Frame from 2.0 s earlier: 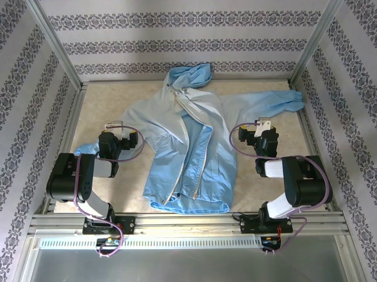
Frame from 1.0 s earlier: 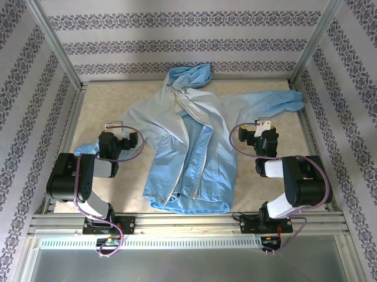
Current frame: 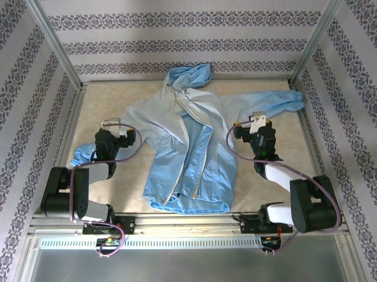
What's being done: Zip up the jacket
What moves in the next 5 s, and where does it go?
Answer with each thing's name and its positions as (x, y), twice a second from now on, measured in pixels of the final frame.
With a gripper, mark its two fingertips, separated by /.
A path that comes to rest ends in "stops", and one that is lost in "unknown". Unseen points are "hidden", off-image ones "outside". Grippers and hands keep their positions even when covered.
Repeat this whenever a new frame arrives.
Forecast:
robot's left gripper: (111, 127)/(131, 128) (121, 131)/(133, 130) (157, 177)/(168, 180) (174, 182)/(179, 185) (167, 171)/(167, 171) (166, 170)/(166, 170) (176, 168)/(176, 168) (179, 165)/(179, 165) (165, 159)/(173, 156) (167, 172)/(170, 170) (166, 168)/(170, 166)
robot's right gripper: (239, 122)/(260, 120) (207, 130)/(221, 126) (195, 164)/(209, 161) (198, 161)/(200, 161) (207, 148)/(210, 147) (184, 161)/(195, 158) (184, 173)/(193, 172) (176, 178)/(181, 177) (181, 172)/(181, 172) (174, 164)/(174, 164) (172, 162)/(172, 162)

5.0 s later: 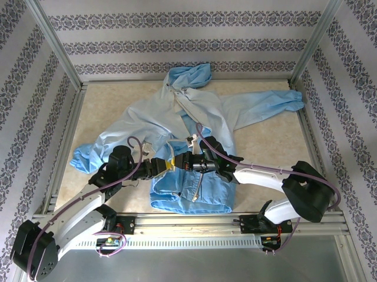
robot's left gripper: (166, 168)/(170, 166) (169, 167)/(171, 165) (168, 167)/(168, 167) (165, 171)/(165, 171) (165, 174)/(165, 174) (165, 177)/(165, 177) (163, 177)/(163, 177) (160, 178)/(160, 178) (158, 181)/(158, 181) (157, 181)/(157, 181) (164, 175)/(164, 175)
robot's right gripper: (172, 162)/(172, 162) (170, 160)/(170, 160) (177, 161)/(183, 163) (197, 174)/(207, 176) (184, 168)/(193, 170) (201, 163)/(201, 163) (209, 151)/(211, 151) (175, 171)/(183, 170) (182, 193)/(192, 193) (178, 190)/(180, 190) (190, 169)/(190, 169)

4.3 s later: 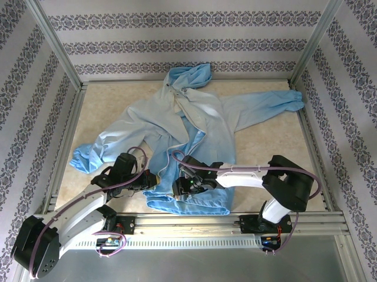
robot's left gripper: (157, 181)/(157, 181) (159, 180)/(159, 180) (174, 178)/(174, 178) (174, 179)/(174, 179) (173, 179)/(173, 179) (172, 179)/(172, 179) (175, 166)/(175, 166) (177, 165)/(177, 165) (175, 165)/(175, 165) (175, 168)/(175, 168) (174, 168)/(174, 168)
robot's right gripper: (175, 191)/(184, 190) (182, 178)/(183, 178) (190, 171)/(191, 170) (182, 180)/(190, 176) (181, 177)/(190, 174) (185, 176)/(185, 176) (186, 165)/(186, 165) (185, 165)/(185, 165) (183, 168)/(183, 168) (183, 166)/(183, 166) (180, 169)/(181, 169)

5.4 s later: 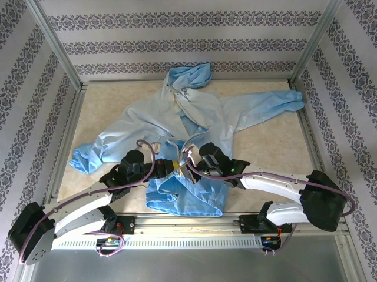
robot's left gripper: (176, 164)/(176, 164) (173, 165)/(173, 165) (175, 167)/(175, 167) (170, 167)/(170, 167) (173, 173)/(173, 173) (174, 178)/(174, 178) (174, 177)/(174, 177) (175, 168)/(175, 168) stops

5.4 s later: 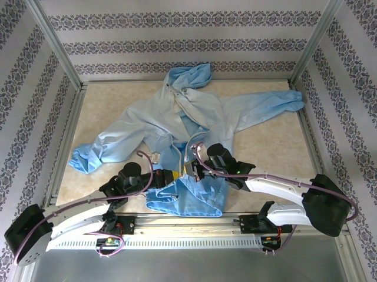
robot's left gripper: (177, 174)/(177, 174) (174, 169)/(174, 169) (179, 164)/(179, 164) (180, 163)/(180, 163) (179, 163)/(179, 163) (180, 163)/(180, 163) (180, 165)/(180, 165) (180, 167)/(180, 167) (180, 174)/(180, 174) (178, 174)/(178, 174) (174, 174)/(174, 174)
robot's right gripper: (184, 167)/(184, 167) (186, 163)/(186, 162) (188, 161)/(188, 161) (187, 161)/(187, 161) (187, 161)/(187, 161) (187, 161)/(187, 161) (188, 159)/(188, 159) (188, 159)/(188, 158) (185, 164)/(185, 164) (186, 158)/(192, 155) (183, 174)/(189, 167)

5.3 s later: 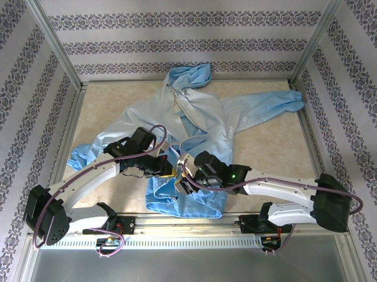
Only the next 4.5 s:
robot's left gripper: (173, 174)/(173, 174) (172, 174)/(172, 174) (171, 175)/(171, 175) (171, 175)/(171, 175) (165, 177)/(171, 176) (162, 181)/(169, 180) (168, 178)/(168, 178) (164, 180)/(164, 180) (163, 179)/(163, 179) (162, 177)/(162, 177)
robot's right gripper: (176, 184)/(182, 175) (175, 179)/(178, 175) (176, 178)/(179, 175) (176, 175)/(176, 175) (176, 176)/(176, 176) (174, 178)/(174, 178) (173, 177)/(173, 177) (175, 170)/(175, 169) (176, 163)/(176, 163) (179, 153)/(179, 153)

